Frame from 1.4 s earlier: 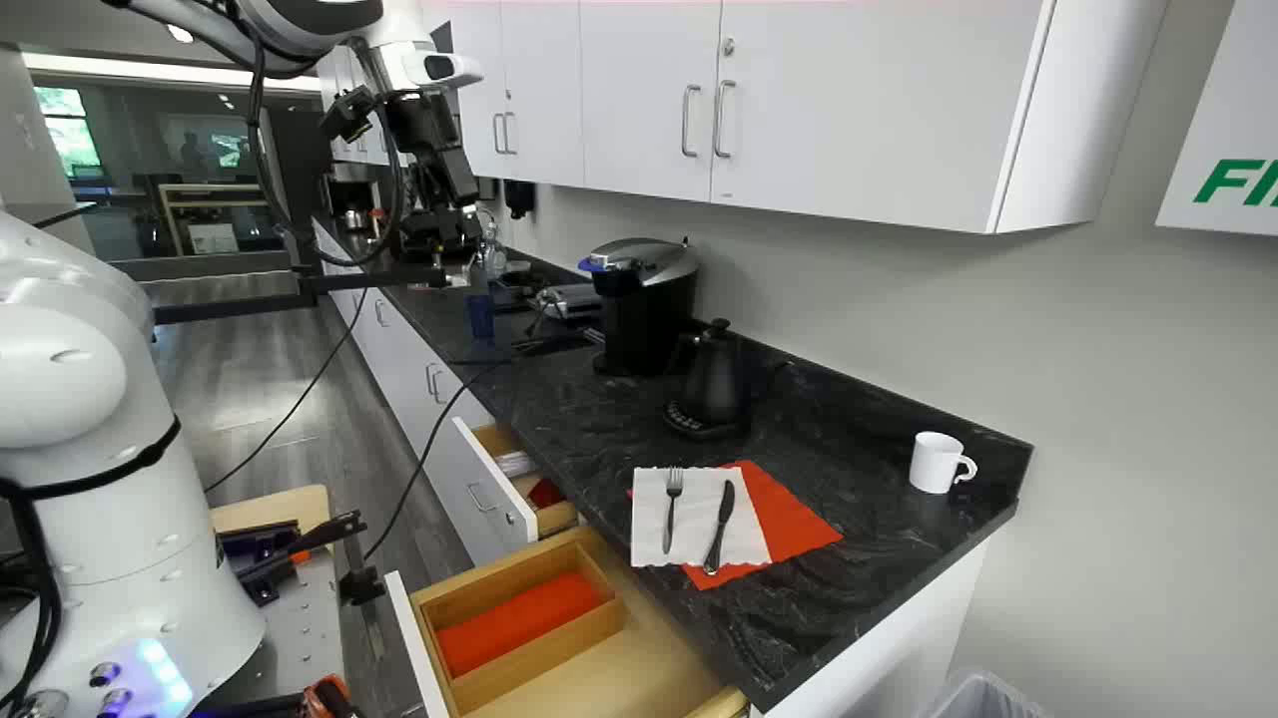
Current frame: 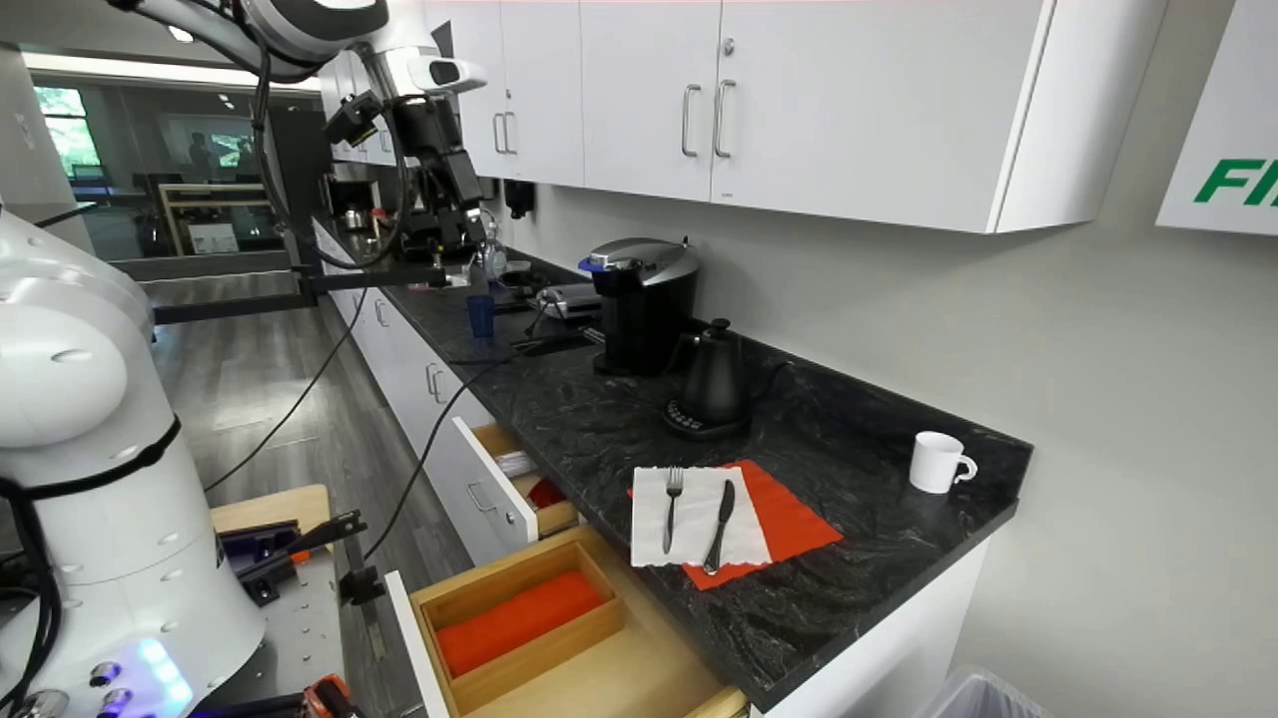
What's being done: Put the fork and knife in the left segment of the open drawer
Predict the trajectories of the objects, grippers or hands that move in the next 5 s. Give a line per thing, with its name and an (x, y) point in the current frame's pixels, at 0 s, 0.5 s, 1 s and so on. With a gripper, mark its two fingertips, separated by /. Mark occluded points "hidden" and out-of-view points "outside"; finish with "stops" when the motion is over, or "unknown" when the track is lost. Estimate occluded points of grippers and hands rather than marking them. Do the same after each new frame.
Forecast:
gripper: (481, 238)/(457, 240) (510, 272)/(487, 269) (572, 354)/(551, 342) (592, 379)/(574, 363) (591, 379)/(573, 363) (593, 379)/(575, 364) (671, 410)/(636, 394) (735, 442)/(685, 428) (737, 453)/(682, 439) (726, 456)/(671, 442) (705, 463)/(650, 448)

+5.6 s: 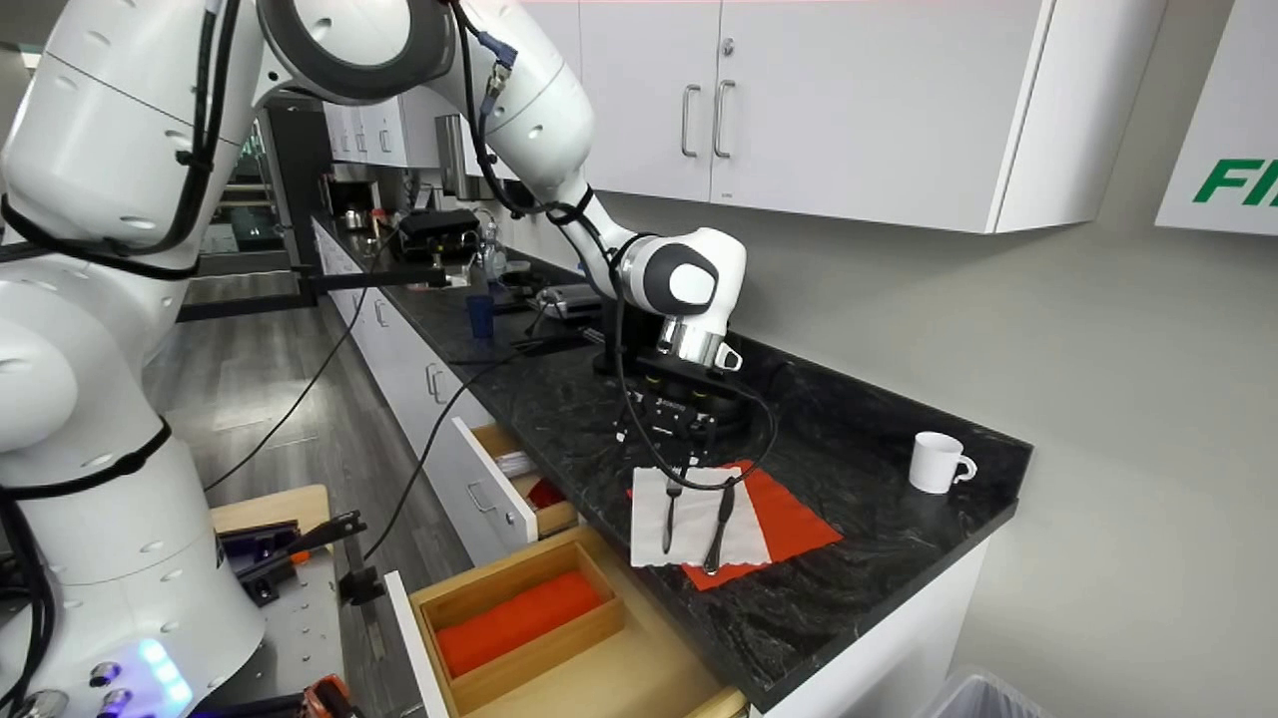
gripper: (682, 477)/(626, 460) (682, 477)/(627, 460) (686, 484)/(631, 470) (690, 506)/(637, 502) (698, 508)/(647, 511) (706, 509)/(654, 518) (708, 505)/(657, 516) (698, 510)/(671, 517) (703, 507)/(665, 516) (705, 502)/(655, 514) (703, 500)/(653, 512)

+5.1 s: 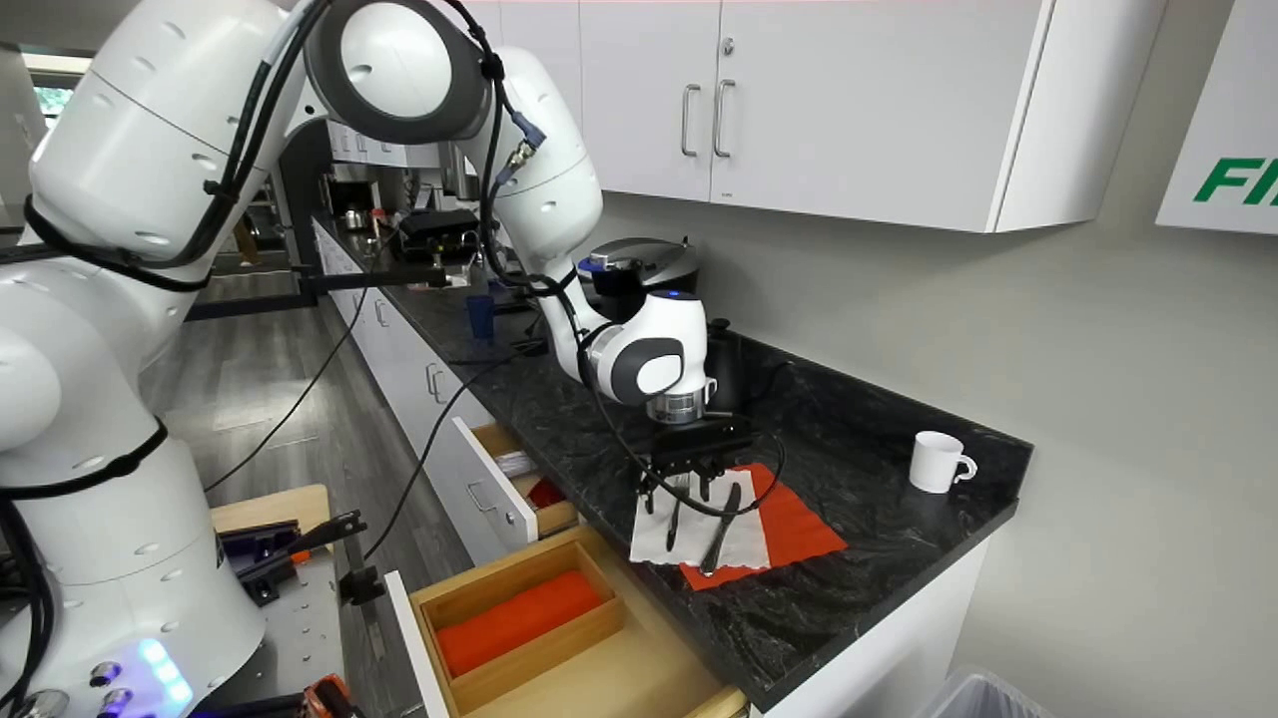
silver fork: (675, 509) (675, 509) (675, 509) (673, 508) (670, 496) (645, 495) (602, 496) (578, 501) (563, 508) (538, 515) (526, 560)
gripper: (703, 499)/(654, 511) (703, 496)/(656, 506) (686, 507)/(663, 511) (675, 511)/(671, 512) (672, 497)/(667, 498) (651, 496)/(647, 495) (616, 491)/(612, 489) (576, 499)/(573, 497) (564, 513)/(561, 511) (538, 522)/(535, 520) (523, 528)/(521, 526)

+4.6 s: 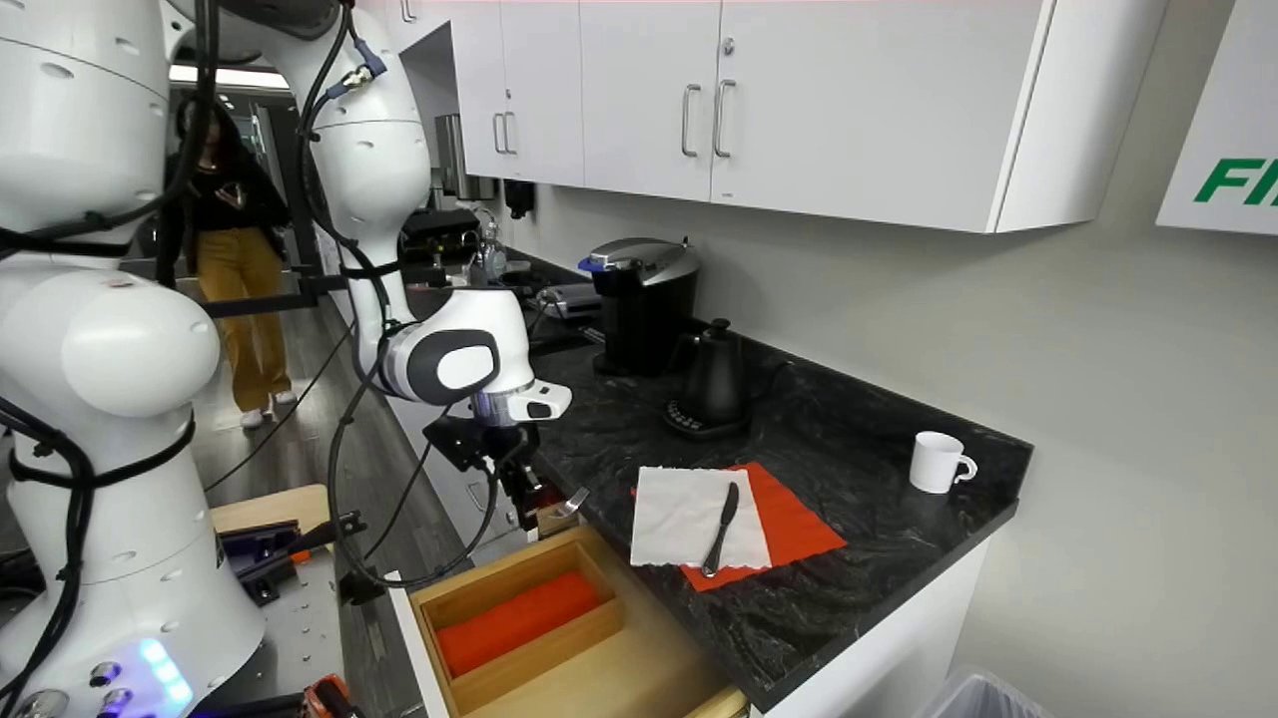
silver fork: (533, 517) (524, 570) (520, 596) stops
gripper: (532, 525)/(530, 523) (524, 529)/(519, 524) (526, 525)/(508, 511) (573, 509)/(535, 496) (658, 492)/(607, 487) (693, 492)/(642, 489) stops

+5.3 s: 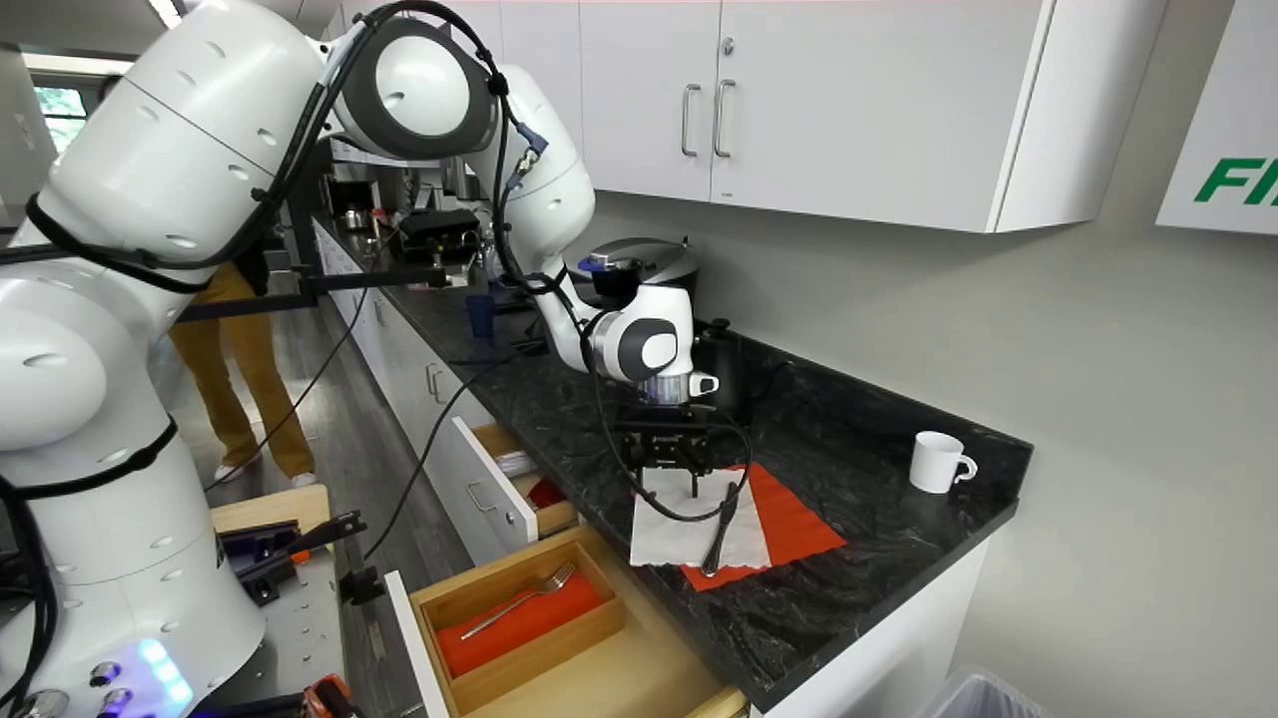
gripper: (695, 494)/(644, 491) (790, 508)/(730, 512) (870, 532)/(802, 531) (859, 509)/(796, 503) (838, 522)/(778, 514) (831, 525)/(771, 517) (806, 520)/(749, 513) (777, 517)/(720, 509) (744, 524)/(688, 511) (730, 531)/(675, 518) (739, 533)/(682, 522)

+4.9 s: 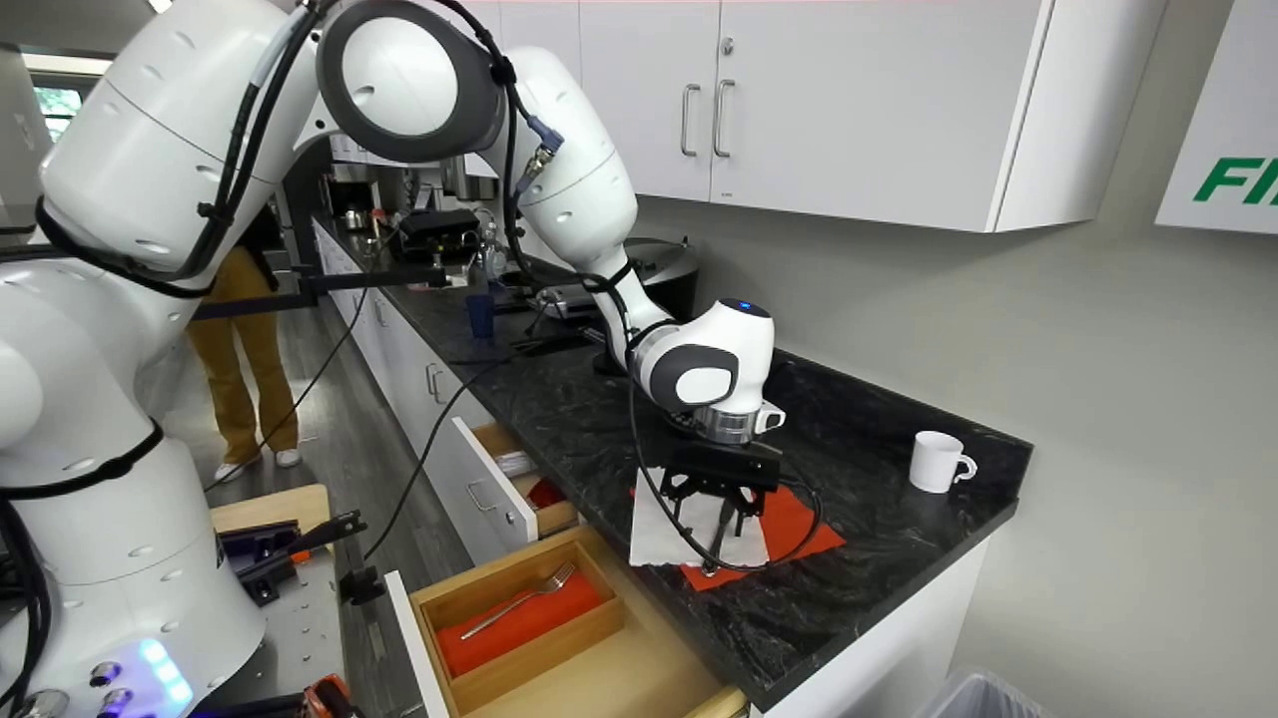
silver table knife: (721, 529) (721, 529) (716, 528) (713, 527) (712, 527) (709, 527) (708, 515) (700, 488) (645, 493) (584, 499) (577, 503)
gripper: (737, 533)/(681, 522) (737, 533)/(692, 525) (723, 532)/(706, 530) (715, 530)/(713, 529) (722, 534)/(698, 530) (713, 534)/(699, 532) (712, 529)/(704, 528) (716, 491)/(708, 491) (652, 496)/(644, 494) (589, 497)/(583, 495) (575, 508)/(570, 506)

